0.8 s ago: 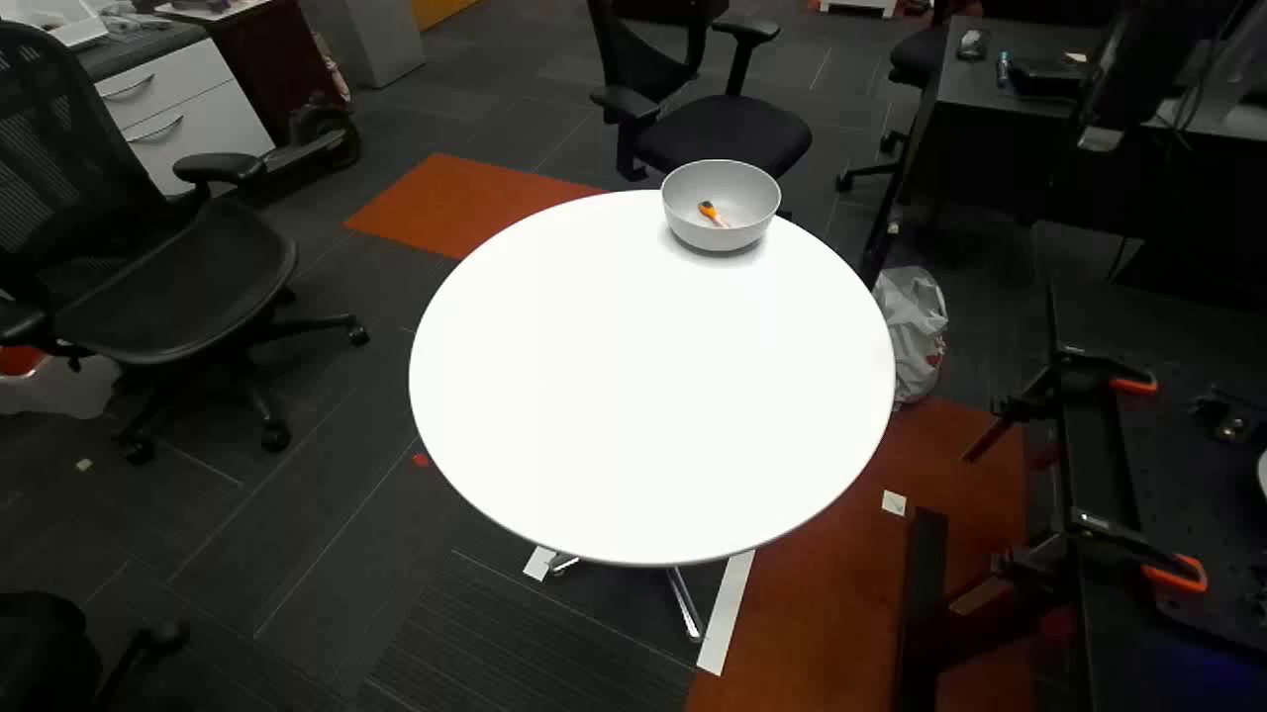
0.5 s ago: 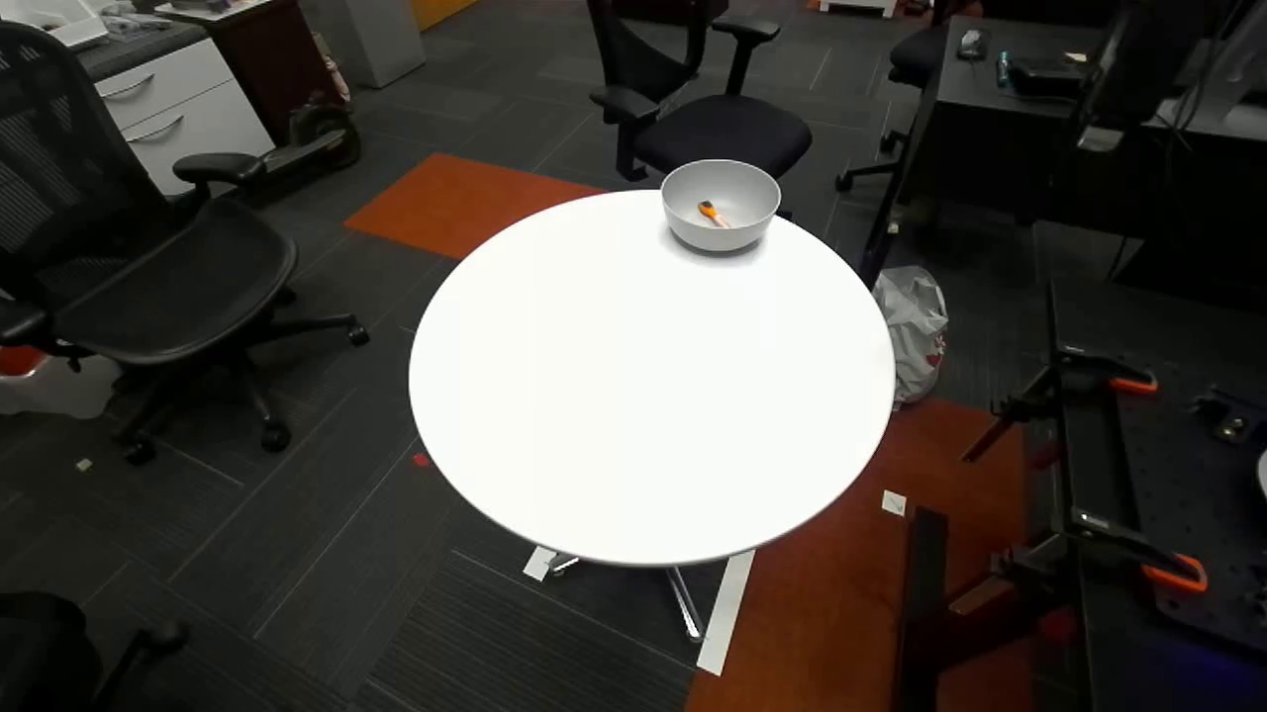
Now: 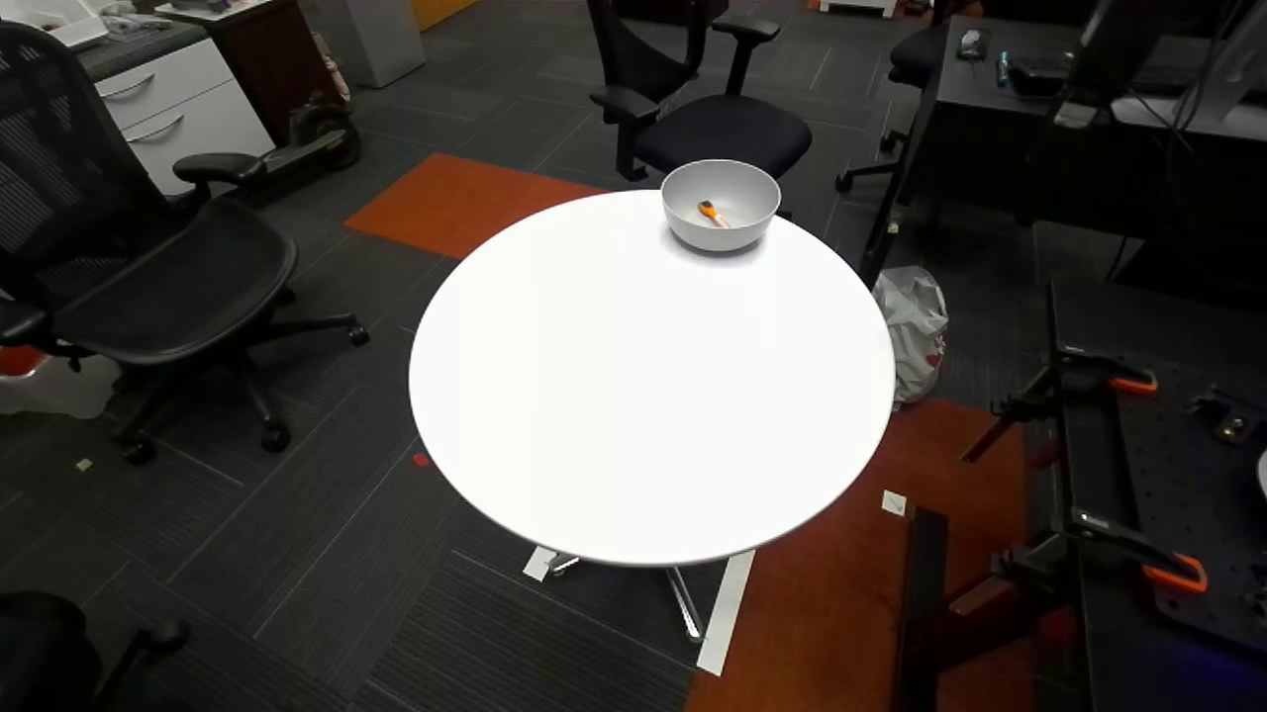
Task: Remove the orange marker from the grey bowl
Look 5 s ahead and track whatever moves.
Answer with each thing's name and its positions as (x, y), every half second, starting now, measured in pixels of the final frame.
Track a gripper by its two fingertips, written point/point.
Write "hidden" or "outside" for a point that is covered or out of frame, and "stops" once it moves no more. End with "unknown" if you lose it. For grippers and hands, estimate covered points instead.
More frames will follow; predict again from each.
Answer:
gripper: (1053, 130)/(1046, 162) (1000, 44)/(967, 59) (887, 50)/(840, 67) (823, 102)/(768, 120) (810, 124)/(752, 142) (807, 125)/(751, 144) (782, 139)/(729, 161) (766, 157)/(714, 179) (755, 174)/(704, 193) (745, 181)/(696, 200) (741, 193)/(692, 212)

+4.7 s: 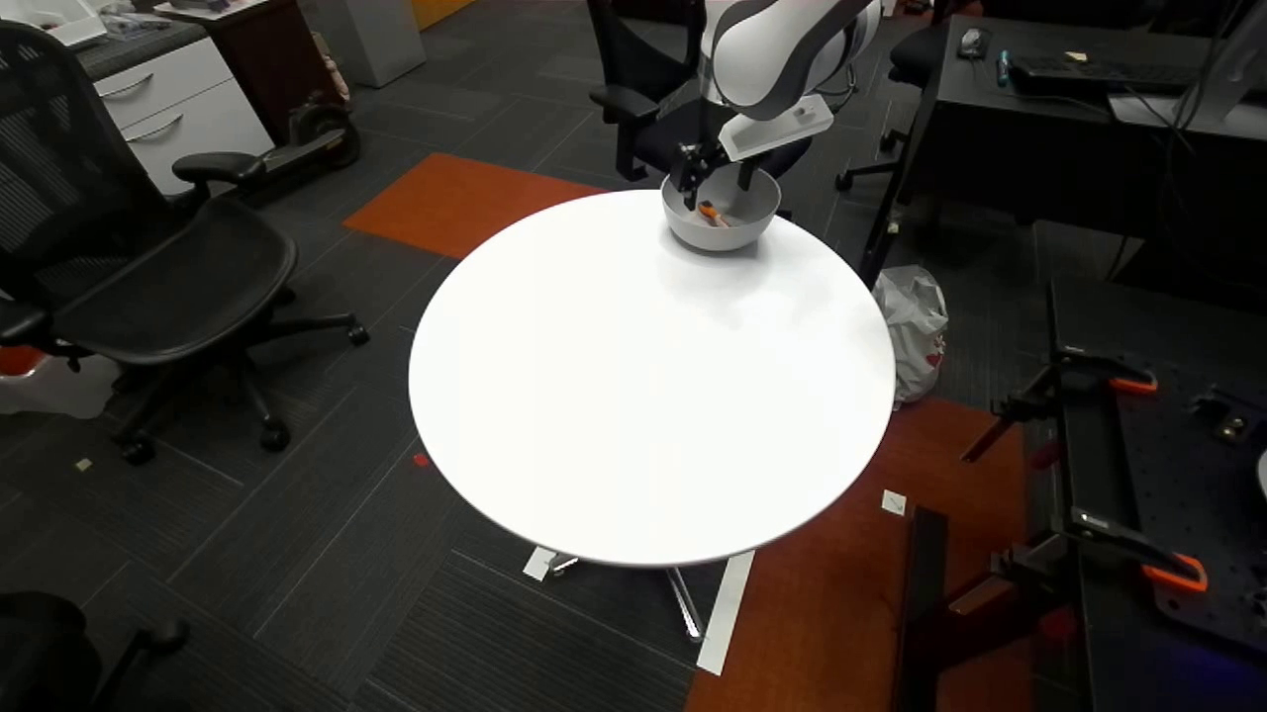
orange marker: (725, 223) (725, 223) (725, 223) (725, 218) (725, 190) (723, 166) (697, 205) (675, 276) (668, 328) (664, 336) (660, 344)
gripper: (742, 186)/(693, 205) (741, 200)/(694, 219) (725, 213)/(705, 222) (717, 211)/(711, 213) (722, 178)/(715, 180) (715, 150)/(708, 153) (681, 184)/(674, 189) (655, 267)/(650, 274) (640, 325)/(636, 333) (632, 319)/(618, 352) (628, 307)/(601, 370)

